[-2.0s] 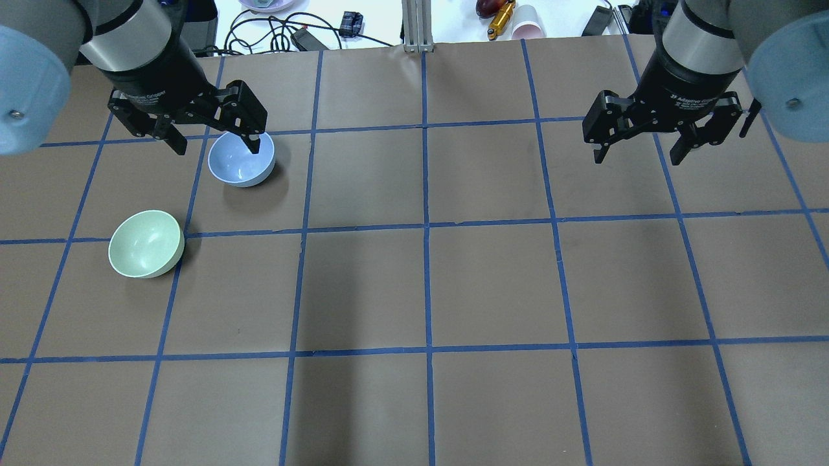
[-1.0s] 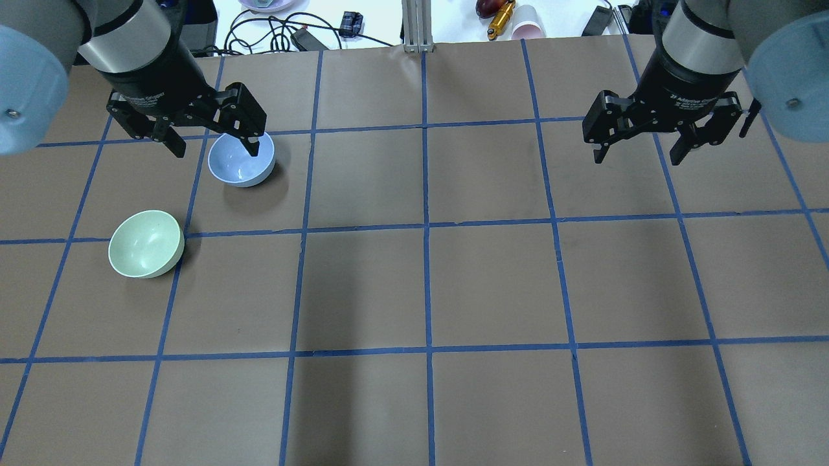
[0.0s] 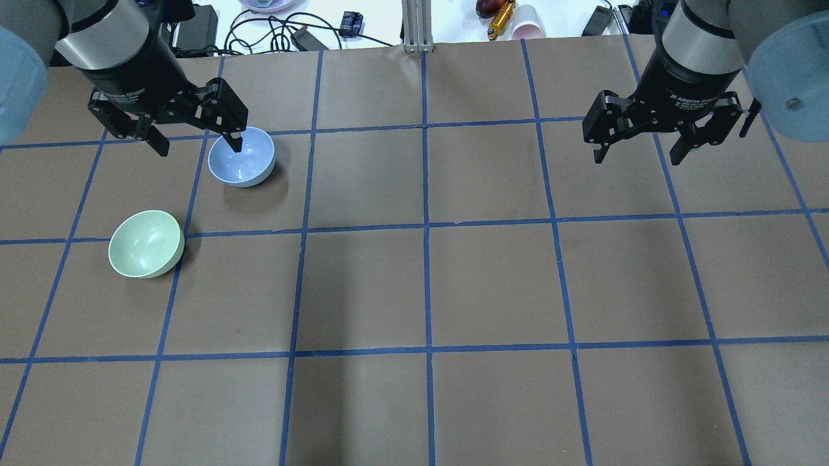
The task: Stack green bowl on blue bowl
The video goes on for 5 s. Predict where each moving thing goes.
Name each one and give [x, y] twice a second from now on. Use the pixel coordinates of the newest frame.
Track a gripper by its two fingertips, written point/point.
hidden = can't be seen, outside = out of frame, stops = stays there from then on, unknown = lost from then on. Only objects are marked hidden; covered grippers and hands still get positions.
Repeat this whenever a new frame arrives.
robot's left gripper: [171, 150]/[237, 146] [127, 156]/[190, 152] [92, 180]/[148, 177] [80, 200]/[129, 196] [80, 215]/[122, 209] [89, 235]/[128, 229] [106, 250]/[144, 244] [113, 256]/[150, 249] [119, 257]/[152, 252] [128, 258]/[148, 255] [134, 258]/[141, 257]

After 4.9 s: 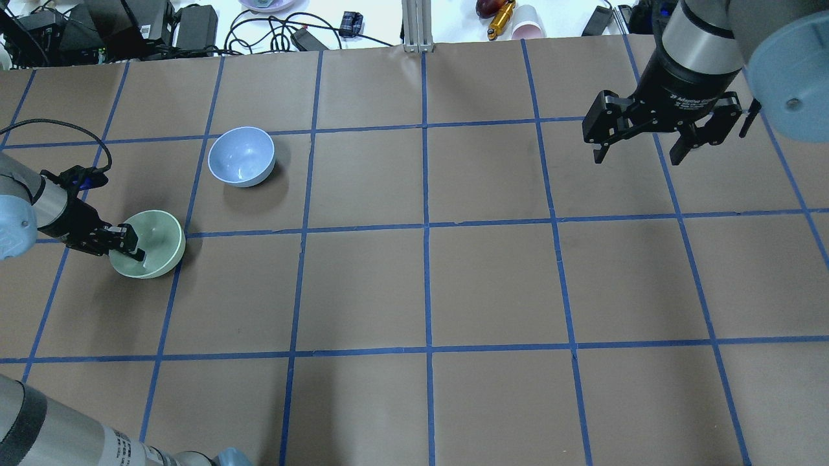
green bowl: [146, 245] [145, 246] [141, 247] [138, 247] [134, 242] [127, 231] [127, 207] [129, 180] [161, 154] [191, 131] [205, 120]
robot's left gripper: [133, 258]/[142, 257] [134, 259]/[140, 258] [128, 260]/[135, 259] [126, 260]/[133, 259] [125, 253]/[129, 252] [116, 244]/[120, 243] [102, 220]/[106, 219] [114, 195]/[118, 193] [147, 169]/[151, 167] [179, 150]/[183, 148] [187, 140]/[191, 138]

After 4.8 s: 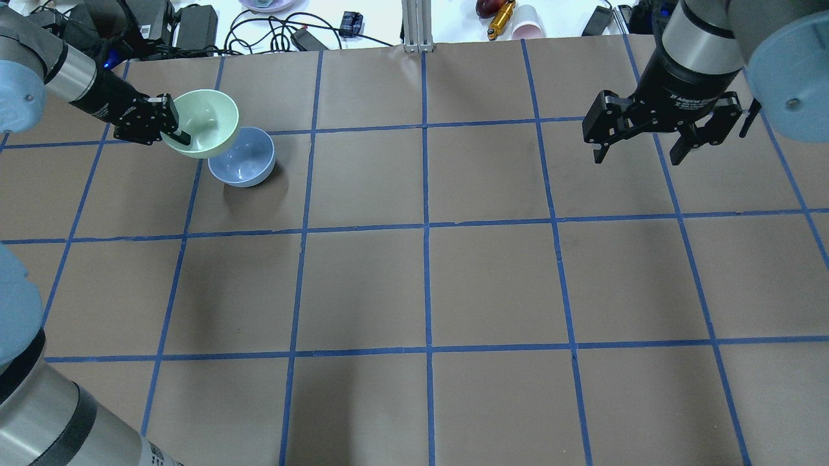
green bowl: [201, 123] [209, 117] [217, 119] [223, 122] [228, 126] [231, 131] [234, 139] [237, 147] stops
robot's left gripper: [185, 143]/[189, 141] [195, 136]/[199, 134] [206, 138]/[209, 136] [212, 141]/[215, 139] [217, 147]/[220, 145] [217, 150]/[221, 148] [214, 155]/[225, 148] [193, 149]/[222, 130] [176, 133]/[213, 117] [183, 124]/[229, 108] [177, 116]/[234, 108]

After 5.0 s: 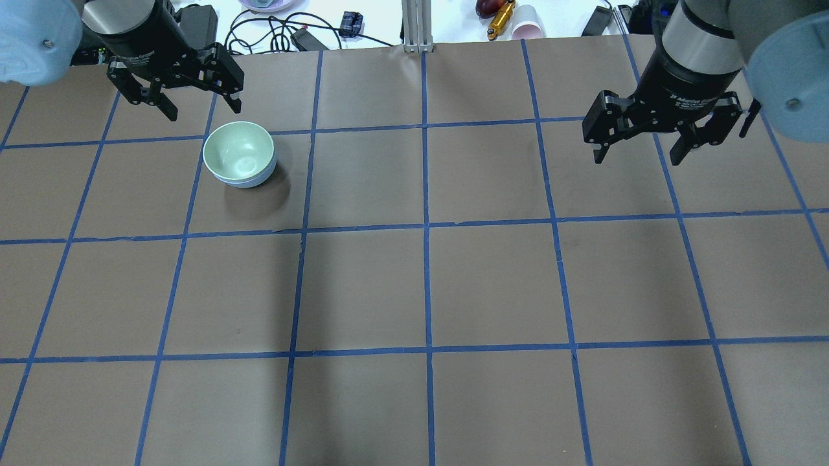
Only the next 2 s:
robot's left gripper: [177, 116]/[235, 108] [161, 123]/[226, 117] [154, 134]/[221, 127] [158, 149]/[224, 143] [158, 151]/[225, 144]

